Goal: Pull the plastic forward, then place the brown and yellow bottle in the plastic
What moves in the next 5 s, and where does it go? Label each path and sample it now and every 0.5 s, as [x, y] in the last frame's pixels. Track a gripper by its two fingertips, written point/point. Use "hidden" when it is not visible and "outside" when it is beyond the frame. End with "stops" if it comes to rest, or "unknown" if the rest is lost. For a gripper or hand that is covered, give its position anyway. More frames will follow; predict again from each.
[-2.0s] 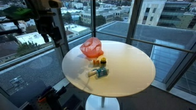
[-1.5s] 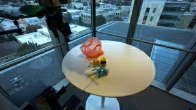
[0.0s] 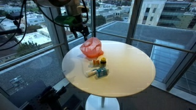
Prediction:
red plastic bag: [92, 48] [92, 48] [92, 48] [92, 48] [92, 48] [92, 48] [91, 49] [88, 51] [84, 53] [77, 57] [75, 59]
gripper: [86, 41]/[77, 38] [91, 44]/[82, 42] [96, 48]/[88, 45] [99, 49]/[92, 46] [102, 48]/[94, 45] [100, 48]/[96, 47] [96, 48]/[96, 48] [91, 51]/[90, 50] [84, 54]/[84, 54] [79, 57]/[79, 57] [81, 59]/[78, 57]

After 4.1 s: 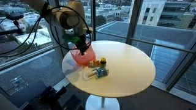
red plastic bag: [83, 54] [76, 58] stops
brown bottle with yellow cap: [103, 63] [103, 63] [103, 63] [103, 63] [103, 63] [103, 63] [103, 63] [103, 63] [103, 62] [101, 59] [96, 49]
gripper: [83, 55]/[83, 55] [78, 58]/[78, 58] [82, 59]/[78, 56] [90, 58]/[83, 53] [97, 57]/[90, 51] [102, 57]/[95, 51] [105, 59]/[98, 54] [105, 61]/[98, 56] [104, 61]/[100, 59] [103, 58]/[100, 56] [98, 45]/[94, 43]

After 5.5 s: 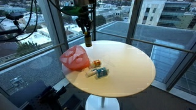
brown bottle with yellow cap: [88, 39] [80, 39] [75, 46] [77, 50] [80, 53] [83, 55] [85, 59] [84, 61] stops
gripper: [88, 35]/[84, 34] [81, 34]/[76, 33] [76, 41]/[72, 40] [77, 46]/[73, 45] [81, 50]/[78, 48] [85, 53]/[82, 51] [86, 56]/[83, 54] [86, 58]/[82, 56] [87, 57]/[80, 54] [85, 52]/[76, 48] [80, 47]/[71, 43]

